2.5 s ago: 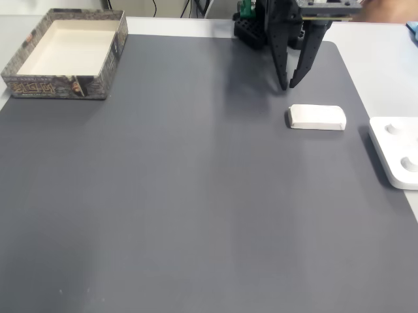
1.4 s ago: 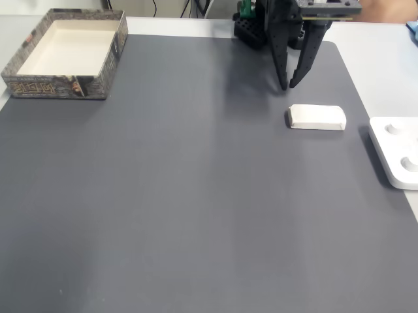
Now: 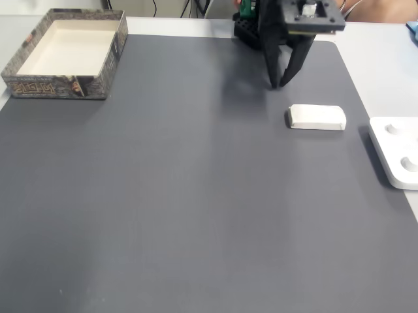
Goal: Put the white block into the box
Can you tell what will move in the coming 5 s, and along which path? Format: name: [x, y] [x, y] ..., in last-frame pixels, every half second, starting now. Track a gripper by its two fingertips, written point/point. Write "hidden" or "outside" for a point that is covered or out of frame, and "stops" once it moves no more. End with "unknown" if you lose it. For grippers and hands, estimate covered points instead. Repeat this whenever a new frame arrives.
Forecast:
black robot gripper: [274, 87]/[281, 86] [278, 81]/[285, 79] [283, 83]/[290, 81] [292, 94]/[299, 92] [302, 98]/[309, 95] [311, 95]/[319, 93] [314, 95]/[322, 92] [315, 100]/[320, 95] [318, 102]/[321, 96] [321, 103]/[322, 97] [323, 103]/[323, 97]

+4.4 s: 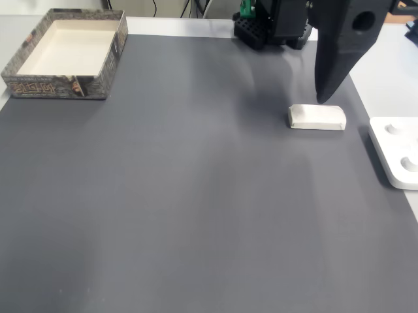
black robot gripper: [321, 103]/[322, 97] [323, 103]/[323, 97] [323, 105]/[323, 98] [319, 107]/[312, 87] [317, 111]/[306, 82] [317, 119]/[308, 87] [315, 125]/[307, 92] [314, 130]/[307, 98] [312, 132]/[307, 102] [316, 134]/[310, 108] [316, 133]/[311, 110]

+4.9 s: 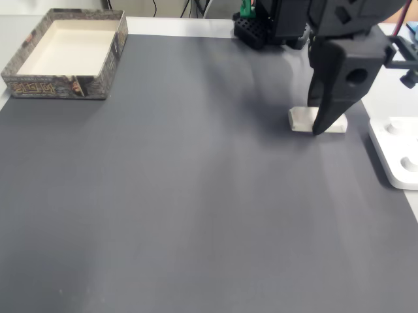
white block: [318, 120] [318, 118] [312, 106] [284, 92] [251, 79] [213, 65] [159, 40] [109, 18] [81, 23] [70, 38] [65, 47]
black robot gripper: [316, 134]/[311, 111] [314, 128]/[312, 108] [306, 116]/[308, 96] [274, 99]/[287, 80] [236, 82]/[258, 67] [197, 65]/[221, 57] [145, 38]/[171, 37] [96, 13]/[124, 18] [69, 17]/[97, 24] [59, 32]/[86, 39] [54, 41]/[80, 48]

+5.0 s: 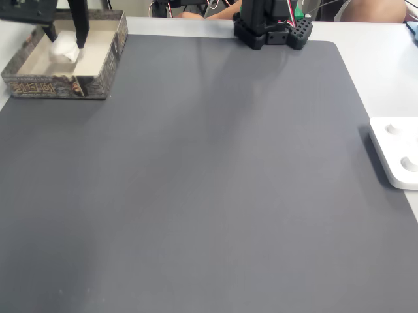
white block: [65, 47] [63, 48] [65, 55] [65, 59] stops
black robot gripper: [54, 41]/[80, 48] [53, 41]/[80, 50] [53, 44]/[92, 52] [49, 41]/[97, 49] [42, 23]/[94, 35] [67, 15]/[114, 28] [144, 38]/[176, 43] [240, 68]/[258, 69] [305, 87]/[313, 85] [295, 86]/[303, 83] [279, 86]/[286, 84]

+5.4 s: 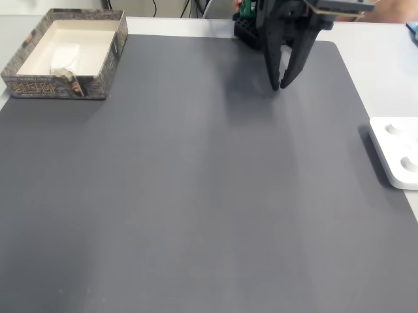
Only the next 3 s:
black robot gripper: [276, 90]/[283, 88] [278, 90]/[285, 88] [277, 89]/[284, 87] [280, 90]/[287, 87] [286, 90]/[293, 87] [289, 90]/[296, 87] [291, 90]/[298, 87]

